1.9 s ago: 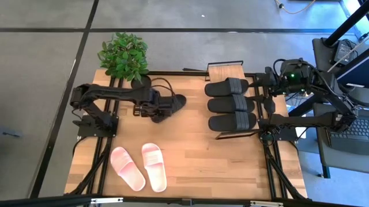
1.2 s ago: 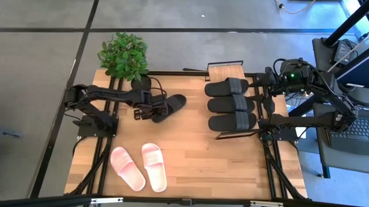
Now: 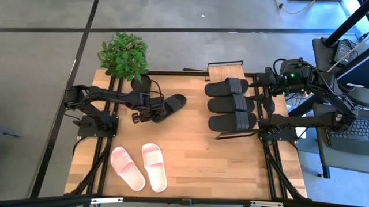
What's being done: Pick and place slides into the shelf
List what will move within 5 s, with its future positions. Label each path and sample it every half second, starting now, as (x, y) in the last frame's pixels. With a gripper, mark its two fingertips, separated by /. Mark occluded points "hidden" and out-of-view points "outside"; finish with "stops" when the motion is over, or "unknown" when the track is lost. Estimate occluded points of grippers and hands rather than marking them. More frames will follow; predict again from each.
black slide with grey strap: (169, 108) (169, 108) (169, 108) (171, 107) (173, 108) (178, 102) (184, 90) (190, 77) (201, 68) (216, 63) (222, 61)
robot's left gripper: (151, 120)/(157, 118) (151, 118)/(158, 116) (151, 117)/(158, 115) (154, 117)/(157, 116) (156, 116)/(156, 116) (159, 112)/(160, 112) (161, 102)/(162, 102) (173, 86)/(173, 86) (182, 75)/(182, 75) (195, 64)/(195, 64) (200, 69)/(200, 69)

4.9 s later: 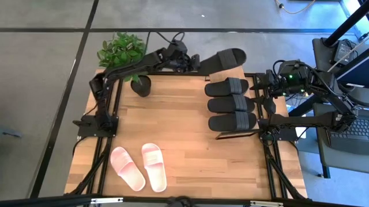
black slide with grey strap: (222, 62) (224, 61) (224, 67) (223, 66) (224, 67) (225, 69) stops
robot's left gripper: (199, 68)/(200, 68) (202, 67)/(202, 67) (202, 72)/(202, 72) (202, 71)/(202, 71) (203, 75)/(203, 75) (204, 74)/(204, 74) (204, 74)/(204, 73) stops

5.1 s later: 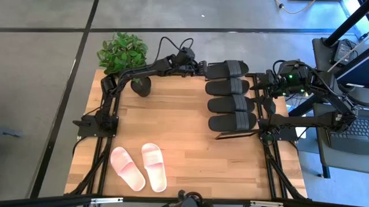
robot's left gripper: (205, 72)/(206, 72) (206, 72)/(207, 72) (205, 73)/(208, 72) (208, 72)/(211, 72) (214, 83)/(216, 85) (216, 97)/(218, 100) (216, 101)/(217, 105) stops
robot's right gripper: (248, 100)/(249, 90) (248, 100)/(249, 90) (248, 100)/(250, 90) (246, 95)/(249, 86) (244, 77)/(251, 69) (242, 71)/(249, 64) (240, 71)/(247, 64) (242, 70)/(249, 64) (241, 73)/(248, 67) stops

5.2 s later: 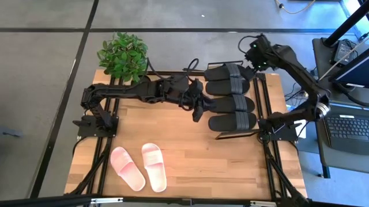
robot's left gripper: (215, 103)/(216, 107) (202, 128)/(202, 134) (190, 152)/(190, 159) (177, 171)/(177, 177) (154, 167)/(155, 172) (151, 166)/(153, 171) (155, 167)/(157, 172) (153, 160)/(154, 165) (151, 158)/(152, 163) (155, 155)/(156, 160) (157, 157)/(158, 162)
robot's right gripper: (248, 71)/(255, 64) (246, 88)/(248, 80) (245, 94)/(246, 85) (239, 99)/(240, 91) (241, 95)/(242, 86) stops

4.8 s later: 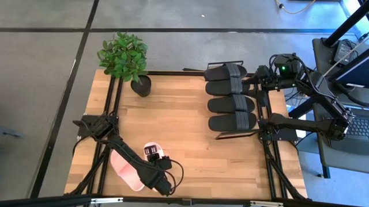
pink slide: (156, 166) (156, 166) (161, 155) (166, 140) (171, 125) (175, 115) (179, 119) (181, 121) stops
robot's left gripper: (157, 157)/(158, 162) (157, 159)/(158, 160) (159, 147)/(159, 147) (168, 124)/(168, 124) (174, 106)/(174, 106) (180, 105)/(180, 105) (186, 115)/(186, 115) (190, 117)/(190, 117) (186, 119)/(186, 119) (186, 119)/(184, 121) (186, 120)/(184, 122)
robot's right gripper: (240, 93)/(241, 84) (240, 93)/(241, 84) (240, 93)/(241, 84) (240, 93)/(241, 84) (240, 91)/(242, 82) (240, 90)/(242, 81) (241, 86)/(244, 78) (240, 83)/(244, 75) stops

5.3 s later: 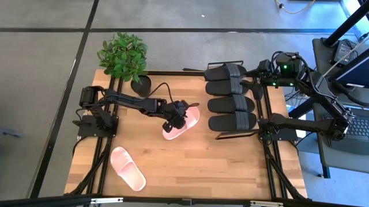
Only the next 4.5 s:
pink slide: (181, 122) (181, 122) (181, 122) (181, 122) (181, 122) (181, 122) (182, 122) (189, 120) (198, 117) (204, 116)
robot's left gripper: (187, 118)/(184, 122) (182, 112)/(184, 118) (167, 137)/(172, 138) (168, 143)/(173, 143) (159, 140)/(164, 138) (161, 136)/(166, 133) (163, 138)/(168, 136) (165, 135)/(168, 133) (175, 126)/(176, 126) (185, 120)/(185, 120)

